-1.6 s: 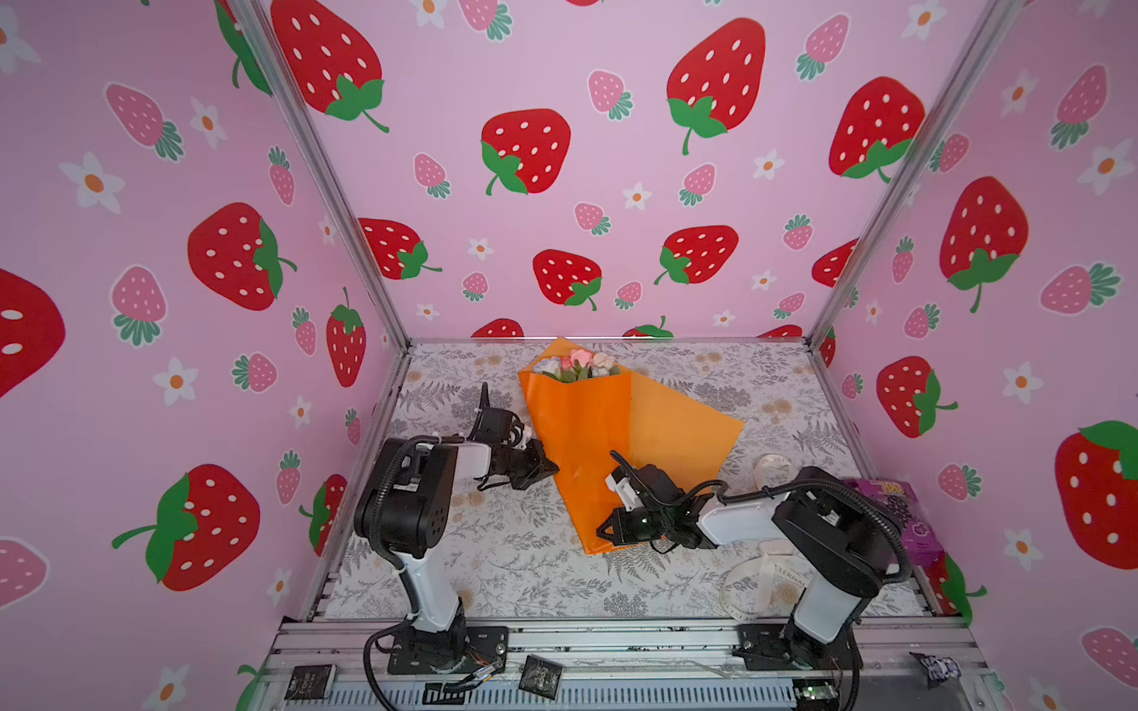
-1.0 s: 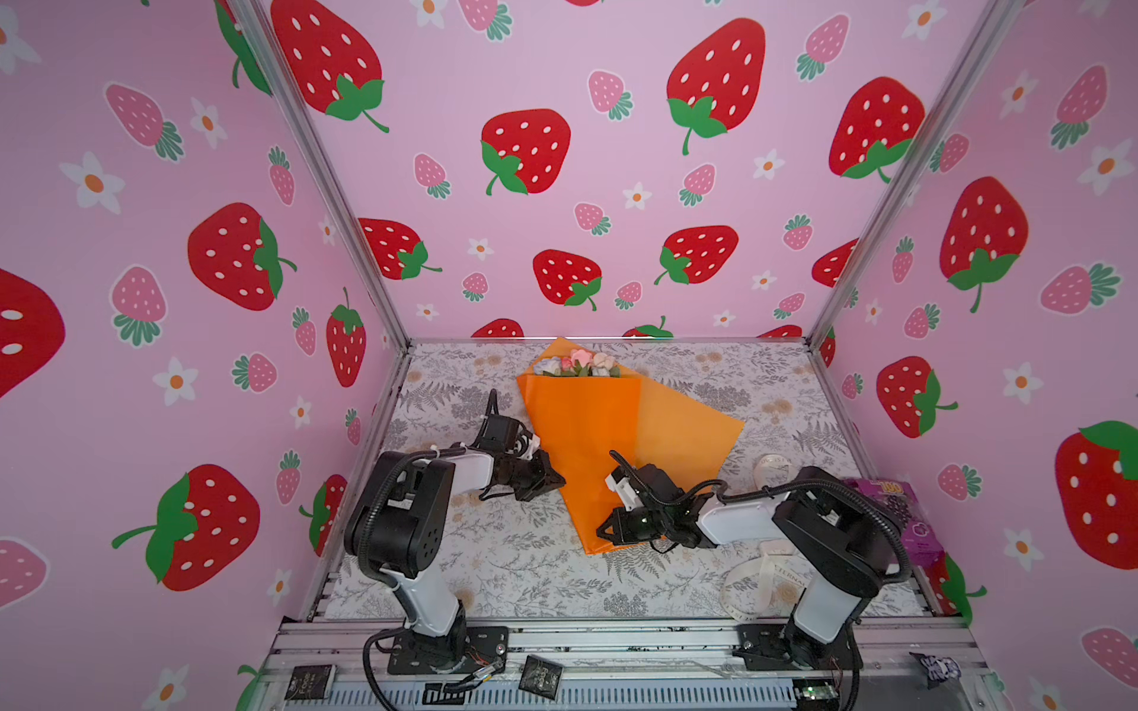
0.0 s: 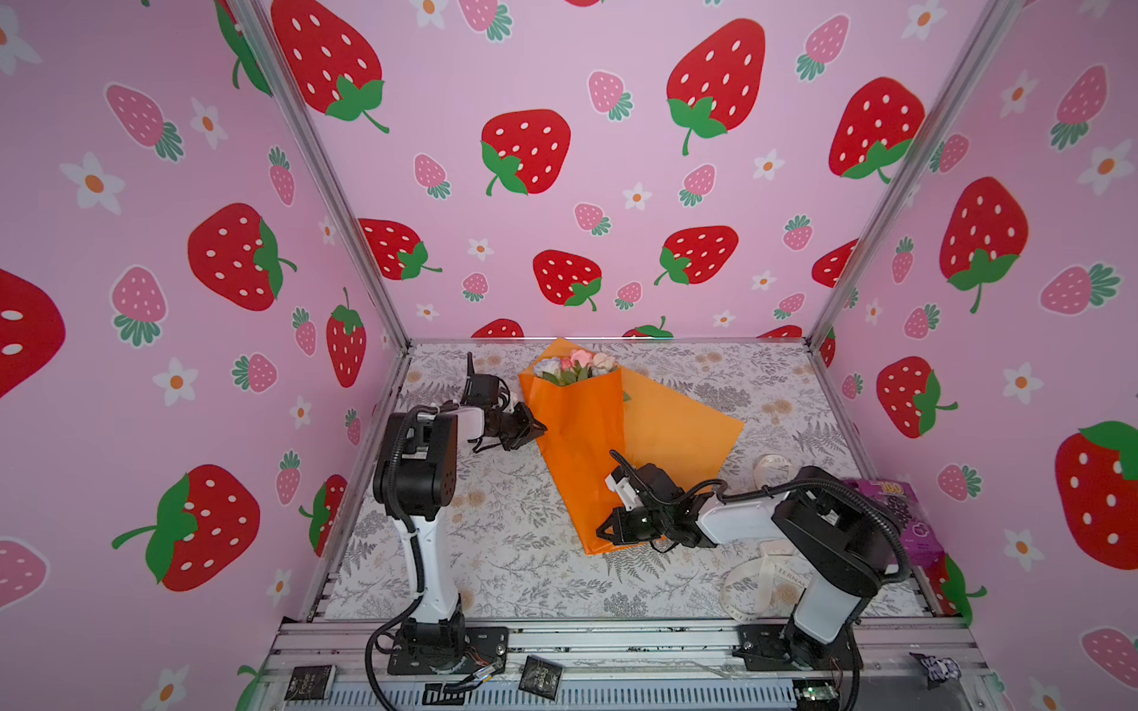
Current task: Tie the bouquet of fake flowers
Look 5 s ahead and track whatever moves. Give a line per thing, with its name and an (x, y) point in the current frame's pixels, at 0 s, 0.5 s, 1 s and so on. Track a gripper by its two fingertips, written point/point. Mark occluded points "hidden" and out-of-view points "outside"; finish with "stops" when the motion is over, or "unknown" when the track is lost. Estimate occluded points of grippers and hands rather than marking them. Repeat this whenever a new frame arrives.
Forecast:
orange-wrapped flower bouquet: (622, 435) (622, 435) (622, 435) (622, 438) (622, 439) (622, 439) (622, 438) (622, 436) (618, 432) (603, 430) (592, 430)
left gripper: (546, 427)/(544, 432) (547, 410)/(544, 415) (548, 394)/(544, 399) (589, 451)/(587, 458) (624, 510)/(620, 516) (633, 526)/(627, 531) (635, 530)/(630, 535) (636, 530)/(631, 535) (637, 530)/(631, 535) (631, 530)/(626, 535) (617, 516)/(613, 522)
right gripper: (596, 530)/(599, 537) (594, 529)/(598, 536) (593, 528)/(596, 535) (632, 505)/(638, 517) (686, 491)/(695, 508) (699, 485)/(708, 502) (697, 476)/(706, 491) (697, 465)/(704, 475) (684, 447)/(689, 455) (649, 432)/(653, 440) (627, 428)/(631, 435)

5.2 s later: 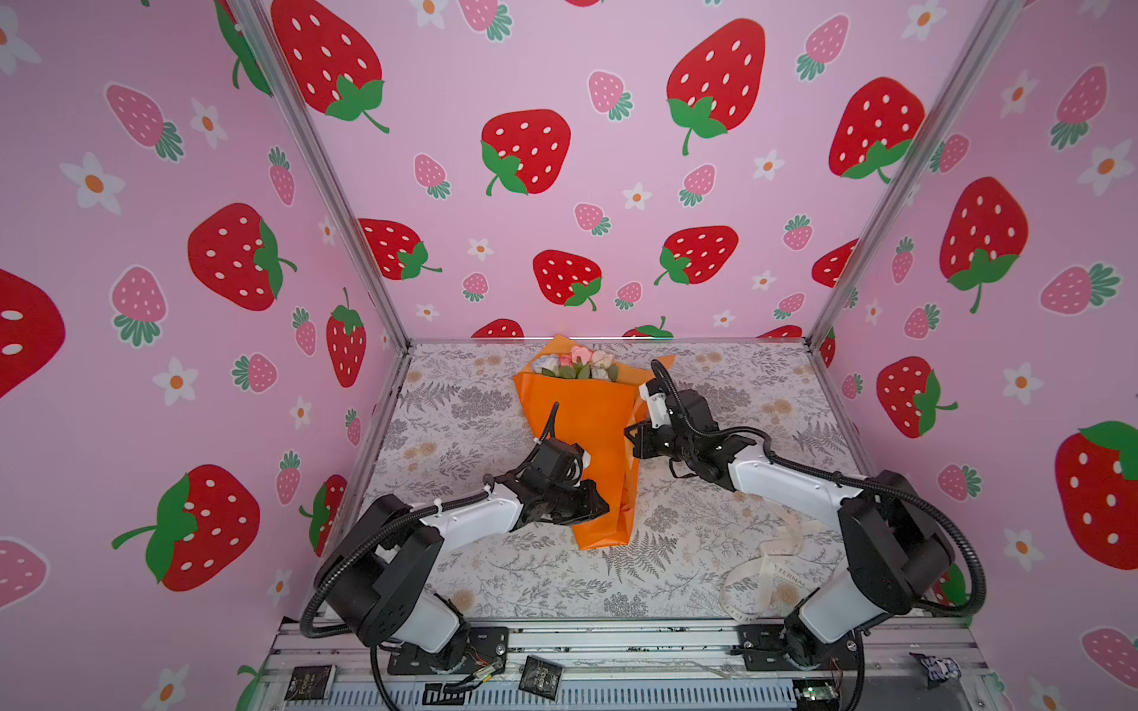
left gripper: (610, 507)/(606, 514) (607, 525)/(602, 530) (612, 515)/(608, 521) (613, 519)/(610, 524) (608, 513)/(604, 520) (593, 502)/(590, 509) (572, 480)/(565, 491) (565, 456)/(552, 473) (564, 440)/(553, 458) (568, 445)/(563, 454) (570, 439)/(567, 447)
right gripper: (624, 428)/(628, 435) (612, 429)/(616, 436) (603, 434)/(606, 441) (603, 434)/(606, 441) (596, 440)/(599, 447) (588, 445)/(591, 452) (576, 450)/(580, 457) (570, 454)/(573, 462) (573, 457)/(577, 465) (583, 455)/(588, 463) (606, 490)/(610, 497)

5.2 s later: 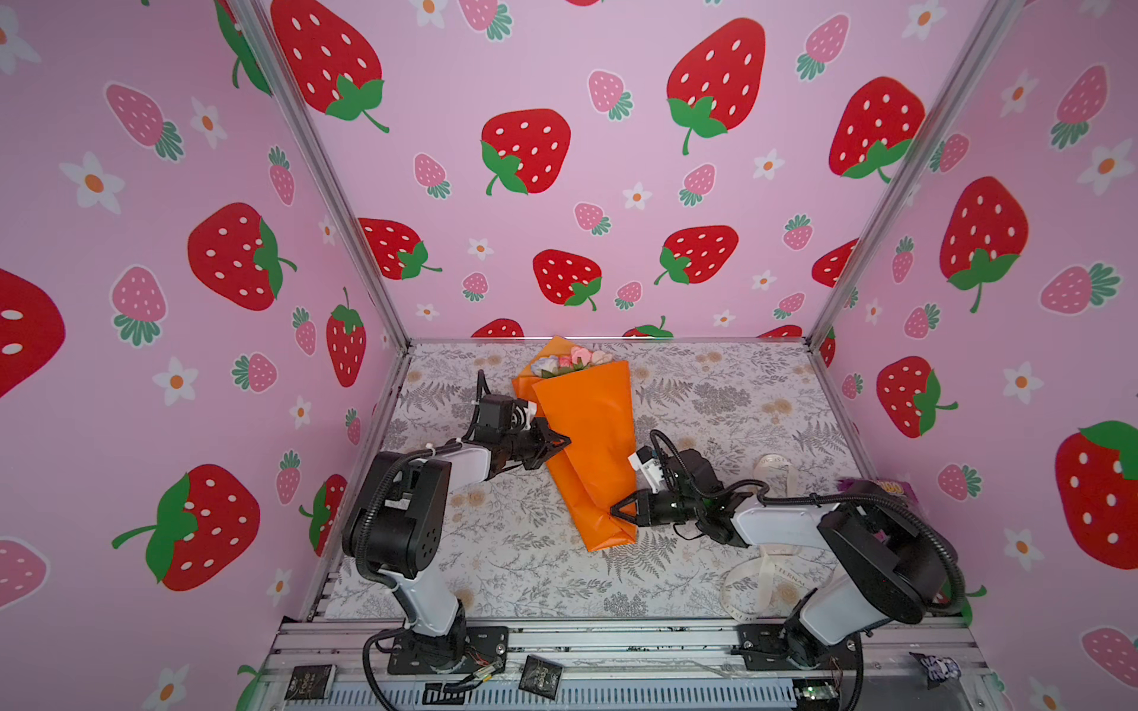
left gripper: (571, 437)/(567, 444) (568, 442)/(564, 449) (567, 453)/(564, 459) (567, 453)/(564, 459) (567, 454)/(564, 459) (567, 456)/(564, 461) (566, 456)/(562, 461) (577, 458)/(574, 464) (595, 463)/(592, 470) (597, 479)/(593, 484) (590, 484)/(587, 490)
right gripper: (610, 508)/(613, 515) (605, 513)/(609, 520) (603, 518)/(606, 525) (604, 525)/(608, 532) (610, 532)/(613, 540) (615, 527)/(619, 534) (609, 525)/(612, 532) (606, 530)/(609, 537) (605, 531)/(608, 538) (605, 530)/(608, 538) (607, 516)/(610, 523)

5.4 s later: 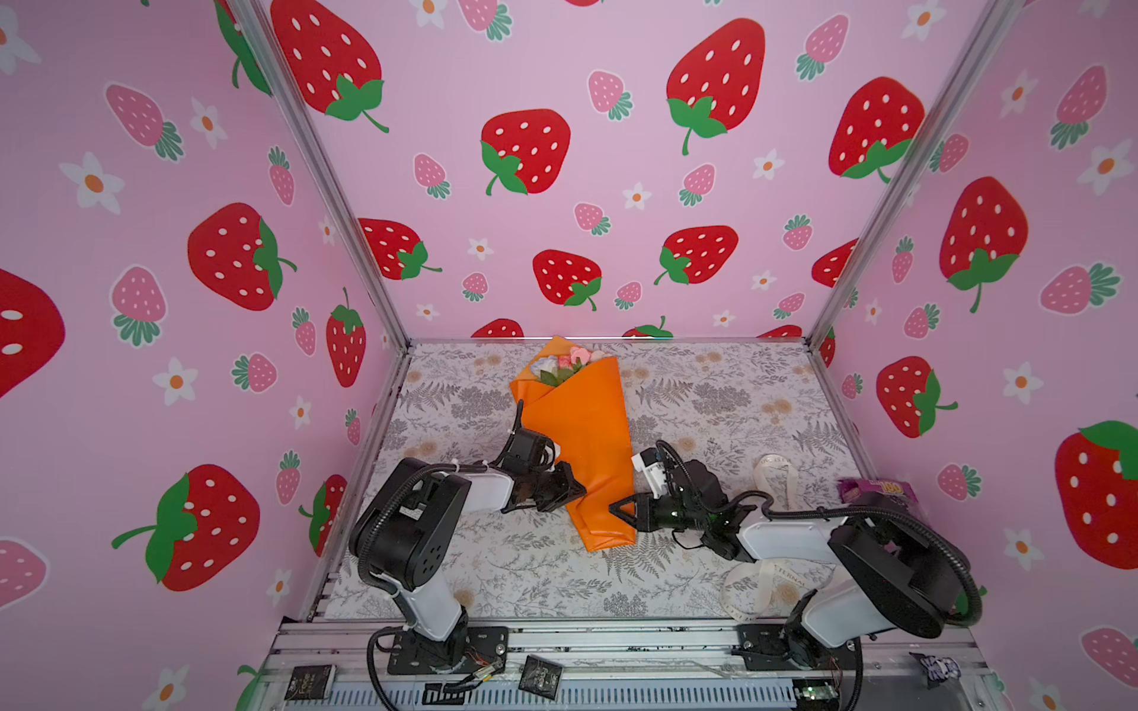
right gripper: (608, 505)/(612, 512) (618, 478)/(621, 485) (627, 451)/(631, 459) (626, 452)/(629, 460) (627, 447)/(631, 455) (635, 433)/(639, 441) (641, 418)/(644, 425) (627, 396)/(630, 403) (610, 395)/(613, 402) (610, 363)/(613, 370) (611, 391)/(614, 398)

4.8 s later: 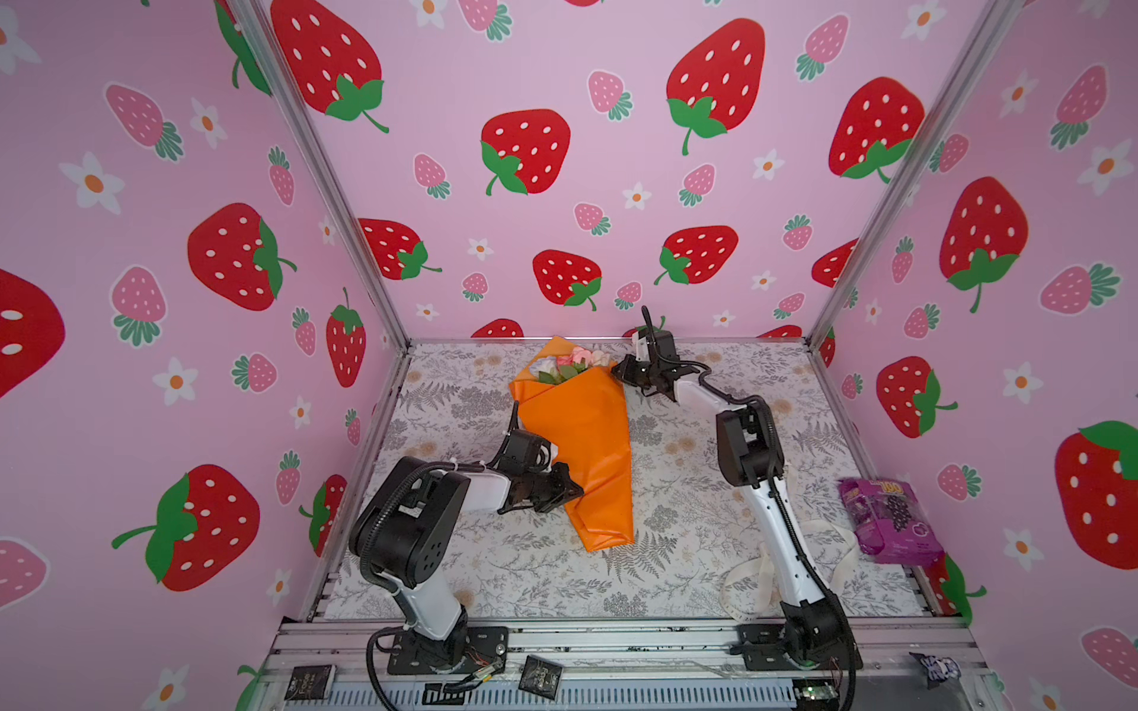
orange-wrapped flower bouquet: (583, 434) (583, 434) (583, 434) (583, 434) (583, 434) (594, 423) (611, 402) (617, 390) stops
left gripper: (583, 489)/(580, 494) (582, 489)/(578, 494) (581, 483)/(578, 490) (563, 467)/(550, 481) (557, 453)/(543, 469) (569, 437)/(556, 450) (588, 415)/(575, 426) (596, 398)/(583, 410) (590, 402)/(576, 417) (579, 427)/(567, 443) (568, 453)/(557, 468)
right gripper: (610, 368)/(613, 375) (611, 417)/(615, 424) (610, 452)/(615, 459) (618, 439)/(624, 449) (615, 427)/(622, 436) (624, 420)/(632, 429) (641, 408)/(649, 417) (646, 393)/(654, 403) (658, 407)/(671, 419) (680, 475)/(693, 488) (702, 544)/(716, 558)

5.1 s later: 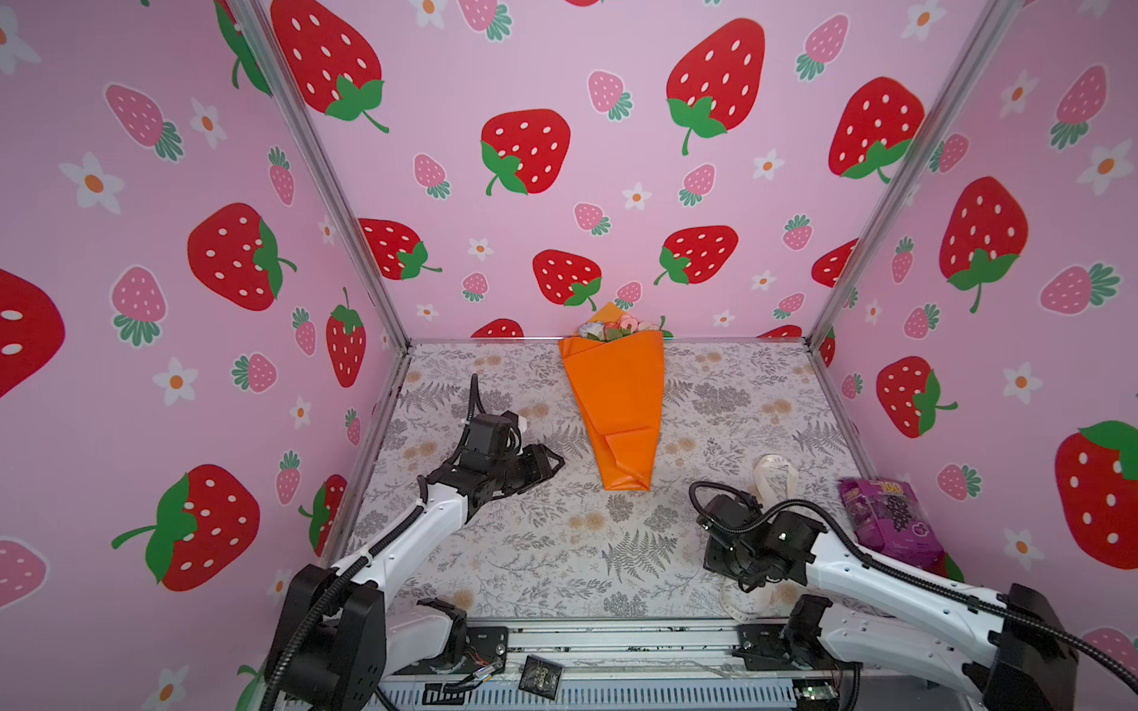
cream ribbon: (770, 542) (770, 542) (726, 531) (702, 521) (709, 515) (700, 509) (685, 496) (661, 484) (650, 495) (619, 509) (613, 512)
left gripper: (565, 460)/(555, 475) (562, 464)/(551, 479) (570, 464)/(557, 479) (600, 469)/(585, 485) (640, 480)/(624, 496) (622, 472)/(615, 481) (599, 469)/(594, 478) (561, 463)/(555, 474) (478, 478)/(479, 493) (426, 491)/(426, 506) (439, 487)/(437, 501)
right gripper: (708, 562)/(722, 576) (710, 576)/(724, 588) (664, 514)/(672, 523) (630, 463)/(635, 471) (624, 453)/(629, 462) (650, 474)/(655, 484) (695, 521)/(701, 533) (713, 515)/(718, 527) (715, 464)/(718, 479) (719, 482)/(722, 497) (745, 517)/(752, 530)

